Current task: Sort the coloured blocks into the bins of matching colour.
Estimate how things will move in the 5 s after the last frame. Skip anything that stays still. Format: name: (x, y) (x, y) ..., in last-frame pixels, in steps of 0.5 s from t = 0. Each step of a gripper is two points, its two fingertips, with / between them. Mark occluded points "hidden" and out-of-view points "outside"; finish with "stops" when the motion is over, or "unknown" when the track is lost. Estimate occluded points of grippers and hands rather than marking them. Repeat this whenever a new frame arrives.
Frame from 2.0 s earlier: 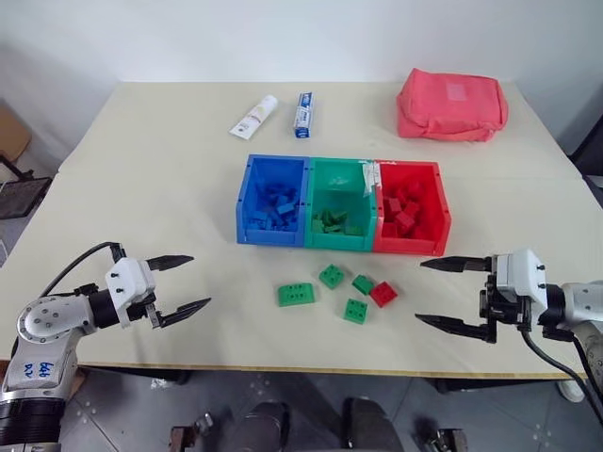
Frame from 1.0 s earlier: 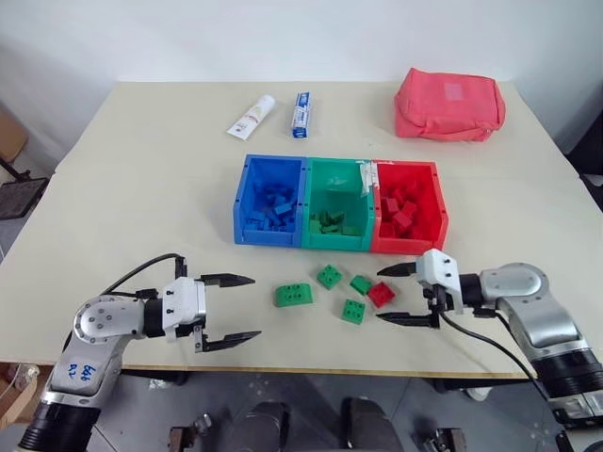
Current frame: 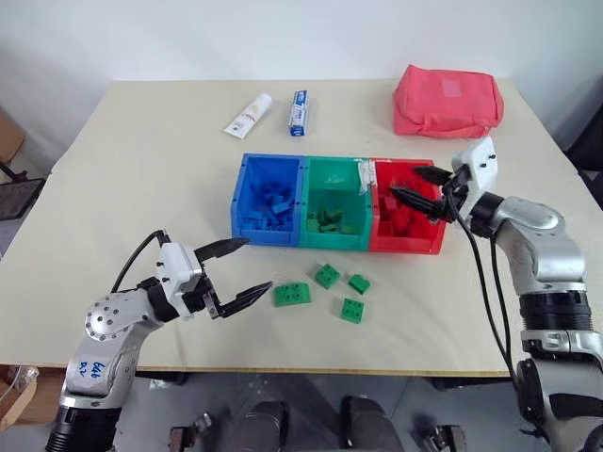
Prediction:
red square block: (397, 187) (391, 191) (386, 194) (382, 195) hidden (383, 194) (377, 194) (383, 195) (378, 194) hidden (383, 195)
small narrow green block: (359, 283) (358, 283) (357, 283) (354, 267) (351, 193) (331, 229) (324, 228) (329, 229) stops
green square block: (351, 311) (351, 310) (351, 310) (343, 306) (341, 306) (346, 307) (341, 306) (344, 307) (336, 253) (337, 190) (338, 214)
left gripper: (251, 240)/(273, 282) (249, 253)/(267, 297) (248, 265)/(261, 312) (247, 264)/(262, 309) (234, 243)/(258, 282) (231, 248)/(253, 287) (247, 265)/(257, 310) (250, 272)/(259, 318) (247, 258)/(261, 303) (231, 239)/(253, 278) (228, 240)/(249, 279)
right gripper: (412, 169)/(389, 188) (395, 217)/(379, 244) (379, 266)/(369, 300) (354, 252)/(345, 276) (354, 185)/(343, 198) (361, 202)/(341, 241) (426, 272)/(423, 318) (345, 288)/(348, 328) (333, 240)/(326, 266) (351, 186)/(335, 208) (382, 240)/(375, 285)

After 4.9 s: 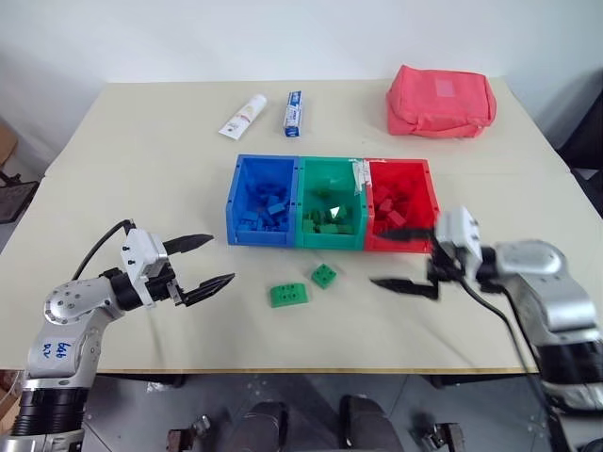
green square block: (323, 276) (328, 276) (328, 276) (328, 276) (328, 275) (327, 273) (328, 270) (346, 265) (335, 220) (323, 198) (331, 198)
long rounded green block: (288, 295) (293, 293) (292, 294) (293, 293) (293, 293) (293, 293) (294, 293) (298, 296) (296, 296) (290, 296) (300, 289)
left gripper: (214, 236)/(236, 274) (286, 256)/(303, 297) (327, 261)/(345, 292) (330, 258)/(343, 282) (337, 265)/(341, 270) (330, 257)/(337, 272) (324, 264)/(333, 278) (335, 258)/(346, 277) (325, 210)/(346, 228) (276, 205)/(292, 244) (207, 242)/(223, 278)
right gripper: (377, 234)/(369, 280) (403, 262)/(396, 308) (416, 281)/(407, 331) (420, 276)/(405, 323) (423, 272)/(403, 317) (421, 271)/(402, 316) (416, 273)/(398, 319) (415, 277)/(397, 323) (446, 245)/(415, 284) (423, 242)/(400, 285) (391, 258)/(381, 307)

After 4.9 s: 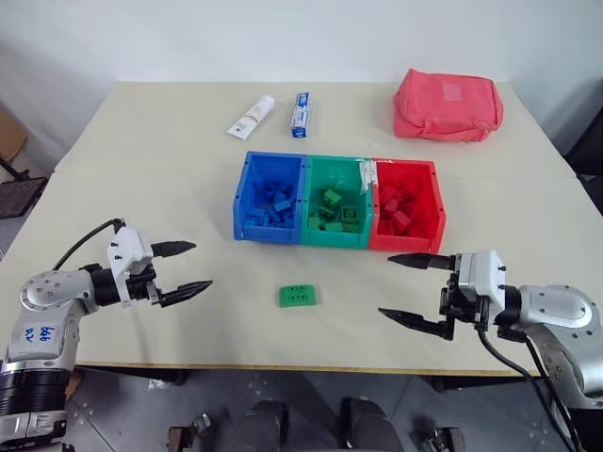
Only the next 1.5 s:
long rounded green block: (297, 296) (314, 264) (331, 232) (339, 185)
left gripper: (197, 245)/(213, 282) (250, 232)/(265, 262) (302, 219)/(317, 243) (326, 179)/(342, 199)
right gripper: (386, 258)/(378, 308) (409, 257)/(394, 303) (433, 256)/(409, 298) (459, 237)/(425, 273)

